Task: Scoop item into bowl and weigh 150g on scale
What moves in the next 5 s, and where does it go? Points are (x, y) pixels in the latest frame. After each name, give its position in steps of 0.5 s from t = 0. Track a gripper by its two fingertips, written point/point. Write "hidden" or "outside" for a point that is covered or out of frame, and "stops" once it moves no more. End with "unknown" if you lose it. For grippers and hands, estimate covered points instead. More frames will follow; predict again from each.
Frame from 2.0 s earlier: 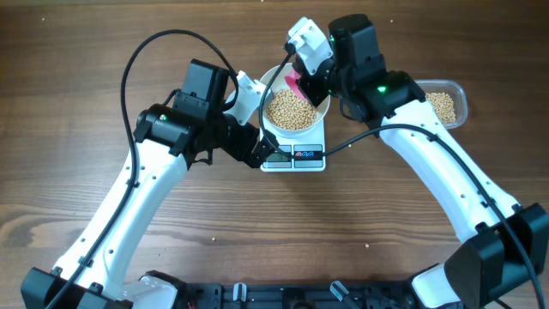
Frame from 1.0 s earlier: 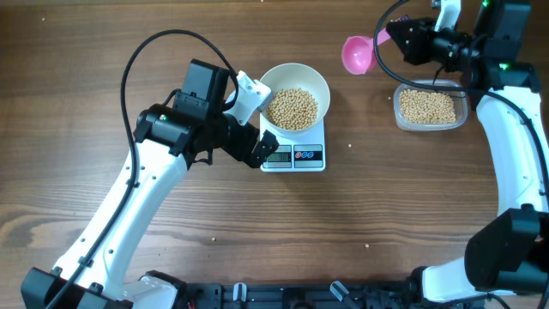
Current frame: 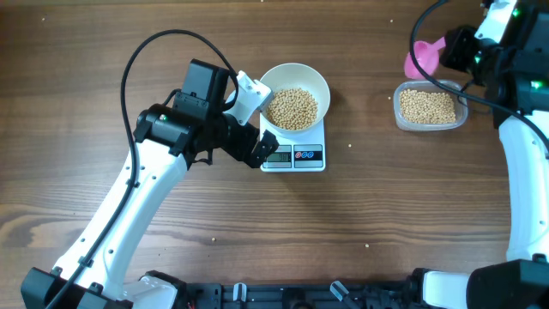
pink scoop: (425, 58) (449, 83) (443, 90) (437, 97) (428, 102) (422, 103) (427, 104) (430, 105) (430, 106) (434, 107) (435, 102)
robot's right gripper: (452, 36)/(452, 36) (459, 49)/(460, 49) (446, 63)/(446, 63) (441, 68)/(441, 68) (415, 76)/(415, 76) (419, 79)/(419, 79) (443, 83)/(443, 83) (449, 88)/(449, 88) (451, 99)/(451, 99) (455, 103)/(455, 103) (462, 95)/(462, 95)

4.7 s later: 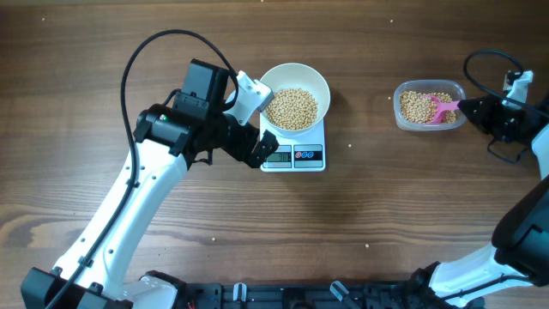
pink scoop: (437, 108) (434, 97) (438, 94) (423, 79) (370, 59) (321, 62) (307, 67) stops
robot's right gripper: (461, 104)/(461, 105) (461, 89)/(461, 90) (468, 89)/(468, 89) (462, 84)/(462, 84) (391, 38)/(391, 38) (341, 47)/(342, 47) (326, 50)/(326, 50) (324, 50)/(324, 49) (322, 52)/(322, 52) (320, 55)/(320, 55) (322, 51)/(322, 51)

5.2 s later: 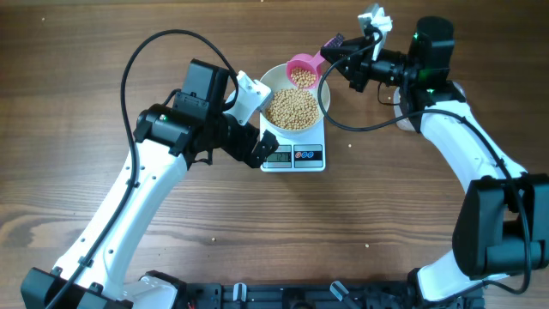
pink scoop: (308, 67) (309, 66) (307, 70) (299, 73) (299, 71) (301, 69) (300, 72) (299, 75) (296, 81) (296, 82) (302, 78)
robot's right gripper: (323, 51)/(323, 50) (323, 50)/(323, 50) (321, 55)/(321, 55) (309, 61)/(309, 61) (310, 59)/(310, 59) (310, 59)/(310, 59) (311, 59)/(311, 58) (309, 64)/(309, 64) (306, 72)/(306, 71) (305, 73)/(305, 73) (315, 67)/(315, 67)

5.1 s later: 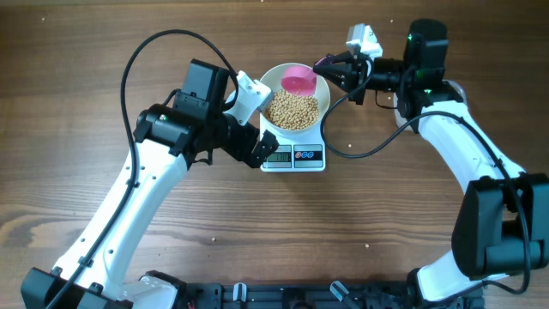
pink scoop: (303, 77) (310, 66) (342, 53) (420, 66) (453, 90) (443, 95) (433, 100) (426, 105) (442, 103) (427, 86) (386, 53)
robot's right gripper: (315, 67)/(315, 67) (316, 60)/(317, 60) (365, 30)/(365, 30) (451, 57)/(451, 58) (461, 62)/(462, 62) (428, 76)/(429, 76) (410, 78)/(410, 78) (434, 87)/(435, 87) (460, 88)/(460, 88) (477, 88)/(477, 88) (415, 37)/(416, 37)

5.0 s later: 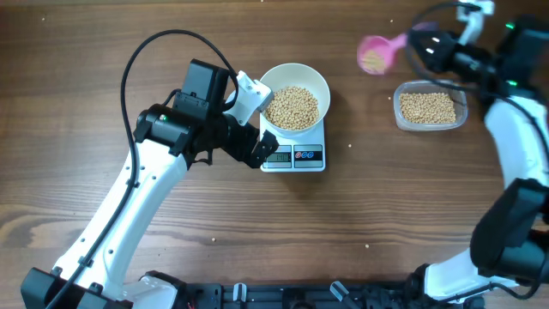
pink scoop: (383, 51) (312, 59) (301, 60) (300, 61) (300, 63) (299, 64) (299, 64) (298, 69) (298, 70) (300, 73) (297, 76)
robot's right gripper: (406, 34)/(406, 34) (324, 46)/(324, 46) (310, 47)/(310, 47) (310, 47)/(310, 47) (310, 47)/(310, 47) (309, 50)/(309, 50) (309, 52)/(309, 52) (307, 57)/(307, 57) (308, 57)/(308, 57) (309, 61)/(309, 61) (306, 65)/(306, 65)

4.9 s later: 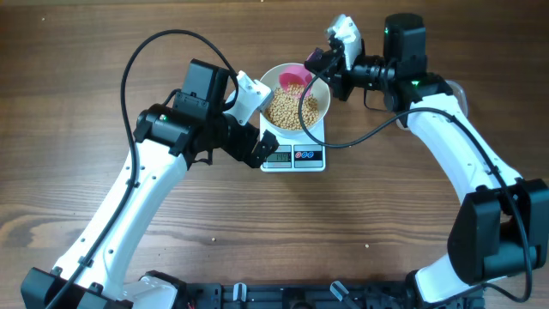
pink scoop: (298, 76) (296, 78) (298, 80) (300, 81) (303, 84) (314, 79) (369, 50) (412, 44) (435, 75) (453, 100) hidden
robot's right gripper: (306, 64)/(307, 64) (308, 61)/(308, 60) (307, 66)/(308, 66) (306, 73)/(306, 73) (310, 70)/(310, 70) (312, 69)/(313, 69) (396, 41)/(396, 41) (436, 37)/(436, 37) (503, 80)/(504, 80) (465, 70)/(465, 70) (461, 68)/(461, 68)

